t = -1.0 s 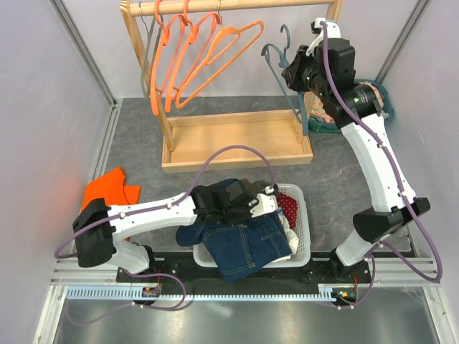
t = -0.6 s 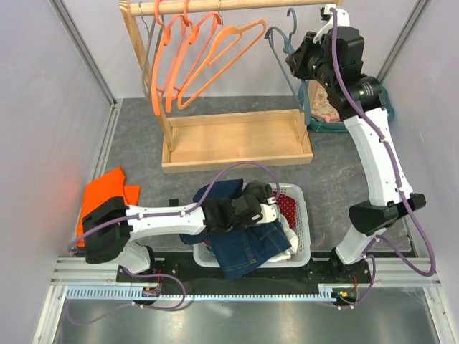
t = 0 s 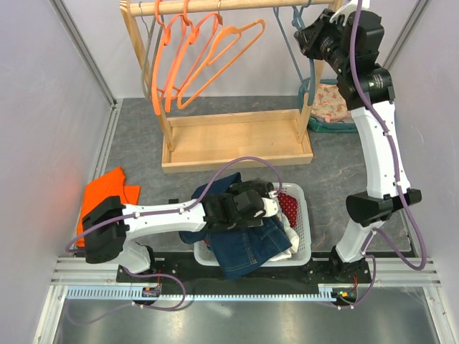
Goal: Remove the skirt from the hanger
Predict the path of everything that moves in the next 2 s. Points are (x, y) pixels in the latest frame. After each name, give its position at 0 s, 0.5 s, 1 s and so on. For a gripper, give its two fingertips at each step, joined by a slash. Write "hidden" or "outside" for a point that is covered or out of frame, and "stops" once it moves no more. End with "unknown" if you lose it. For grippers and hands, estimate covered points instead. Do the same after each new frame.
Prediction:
robot's left gripper: (234, 189)/(240, 214) (249, 172)/(257, 201) (225, 119)/(243, 148) (156, 124)/(183, 149) (154, 154)/(178, 174)
robot's right gripper: (298, 34)/(300, 34) (293, 39)/(295, 39) (288, 75)/(313, 79) (308, 135)/(334, 133) (301, 150)/(327, 149)

